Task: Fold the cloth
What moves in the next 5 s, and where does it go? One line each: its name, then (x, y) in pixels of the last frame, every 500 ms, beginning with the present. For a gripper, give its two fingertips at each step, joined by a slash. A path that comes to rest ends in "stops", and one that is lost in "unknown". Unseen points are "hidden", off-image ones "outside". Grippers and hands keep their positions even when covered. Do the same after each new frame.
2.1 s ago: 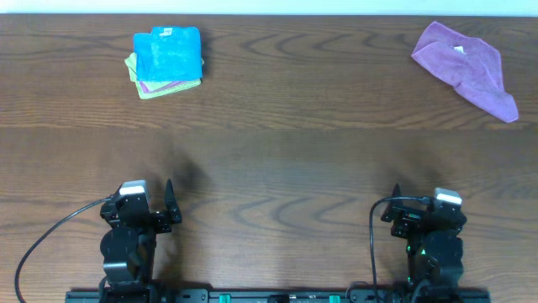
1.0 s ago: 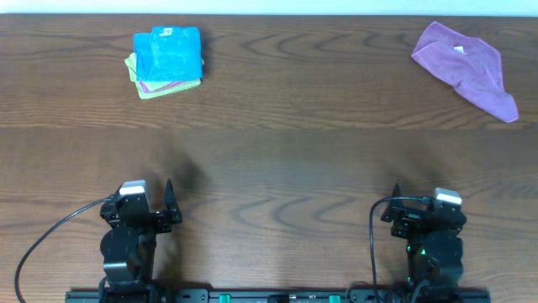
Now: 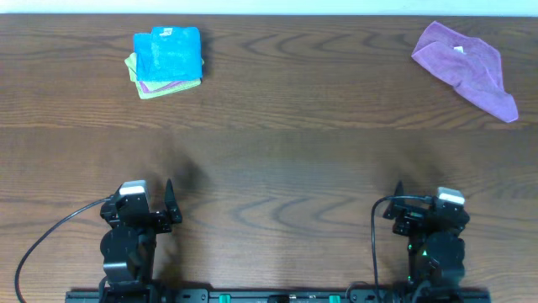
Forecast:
purple cloth: (467, 69) (467, 69) (467, 69) (467, 69) (467, 69) (467, 69) (467, 69) (467, 69) (467, 69) (465, 70) (456, 70)
robot's right gripper: (400, 183)/(446, 193) (389, 164)/(438, 160) (364, 178)/(408, 160) (398, 115)/(440, 123) (432, 55)/(469, 74) (460, 47)/(502, 63) (464, 67)/(506, 79) (465, 69)/(506, 79) (446, 66)/(483, 79) (454, 76)/(462, 79) (451, 79)/(451, 79)

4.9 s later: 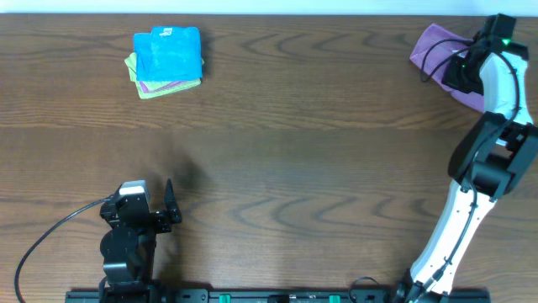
purple cloth: (463, 71) (435, 69) (457, 64) (442, 163) (427, 213) (347, 167) (284, 130) stops
robot's right gripper: (454, 84)/(454, 84) (447, 48)/(447, 48) (475, 23)/(475, 23) (460, 123)/(460, 123) (471, 206)/(471, 206) (340, 114)/(352, 109) (333, 129)/(376, 114) (343, 107)/(343, 107) (317, 105)/(317, 105) (305, 105)/(305, 105) (305, 103)/(305, 103)

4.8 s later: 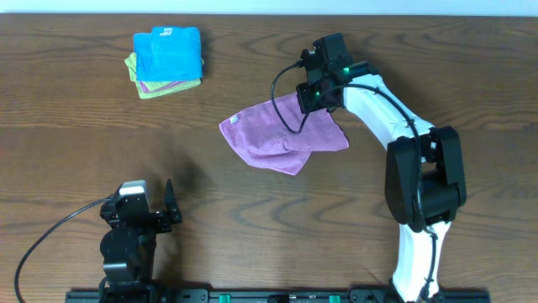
purple cloth: (284, 130) (284, 130) (291, 127) (300, 123) (310, 119) stops
robot's left gripper: (128, 182)/(171, 178) (128, 182)/(171, 179) (128, 182)/(171, 178) (128, 182)/(171, 178) (128, 182)/(171, 178) (128, 182)/(171, 179) (128, 182)/(171, 178) (135, 181)/(176, 178) (194, 187)/(215, 190) (202, 195)/(216, 191) (220, 170)/(238, 168)
robot's right gripper: (304, 100)/(304, 100) (310, 101)/(310, 101) (316, 100)/(316, 100) (339, 99)/(339, 99) (351, 100)/(351, 100) (337, 75)/(374, 77) (370, 45)/(422, 47) (368, 147)/(426, 140) (391, 208)/(450, 202) (394, 205)/(454, 199) (389, 177)/(451, 164)

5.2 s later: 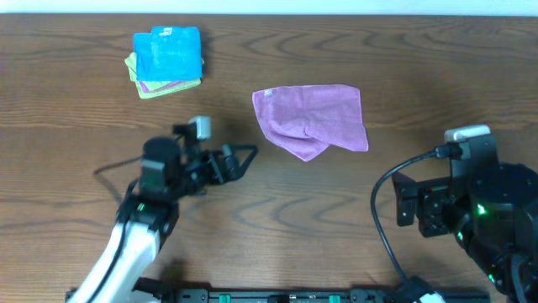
robot's left gripper: (238, 147)/(259, 144) (275, 136)/(304, 135) (263, 91)/(289, 97) (269, 115)/(270, 115) (273, 104)/(273, 104) (269, 96)/(270, 96) (274, 95)/(275, 95) (271, 104)/(272, 104) (269, 104)/(270, 104) (268, 104)/(269, 105) (267, 97)/(268, 98)
robot's right gripper: (393, 171)/(457, 160) (435, 147)/(501, 152) (404, 138)/(447, 142) (402, 136)/(445, 140) (404, 140)/(442, 142) (405, 140)/(439, 142) (404, 141)/(438, 143) (403, 141)/(438, 143) (401, 142)/(436, 143) (396, 141)/(428, 141) (395, 139)/(428, 139)

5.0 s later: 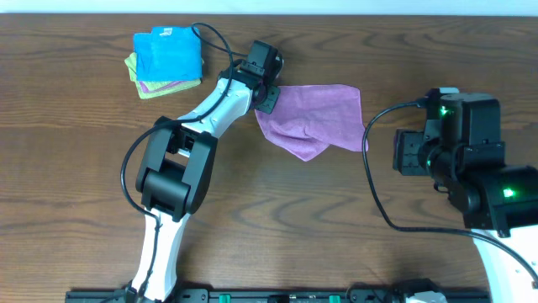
robot's left gripper: (267, 97)/(268, 98) (270, 99)/(271, 99) (271, 98)/(271, 98) (266, 94)/(267, 94) (264, 87)/(264, 87) (262, 85)/(262, 85) (273, 65)/(274, 66) (288, 94)/(289, 94) (271, 85)/(271, 86) (217, 158)/(219, 159) (229, 173)/(245, 178)
robot's right gripper: (395, 139)/(428, 139) (395, 139)/(428, 139) (395, 139)/(428, 139) (395, 137)/(428, 137) (394, 135)/(428, 135) (378, 133)/(408, 132) (400, 128)/(424, 129) (424, 135)/(452, 142) (427, 139)/(462, 146) (424, 145)/(461, 151) (390, 151)/(423, 155)

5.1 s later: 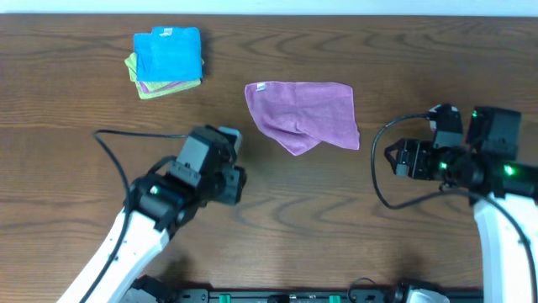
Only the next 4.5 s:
purple cloth: (304, 114) (304, 114) (304, 114) (304, 114) (304, 114) (304, 123) (304, 134) (305, 145) (306, 151) (306, 151)
robot's left gripper: (230, 167)/(250, 172) (250, 166)/(280, 169) (254, 163)/(283, 167) (255, 164)/(283, 167) (255, 163)/(283, 167) (255, 163)/(283, 167) (255, 163)/(283, 167) (256, 164)/(284, 167) (262, 155)/(287, 159) (268, 148)/(269, 148)
robot's right gripper: (386, 151)/(417, 154) (369, 150)/(395, 156) (357, 148)/(377, 155) (353, 141)/(372, 146) (351, 142)/(362, 146) (342, 146)/(342, 146) (337, 148)/(337, 148) (337, 152)/(354, 178) (358, 154)/(358, 154) (350, 135)/(350, 135)

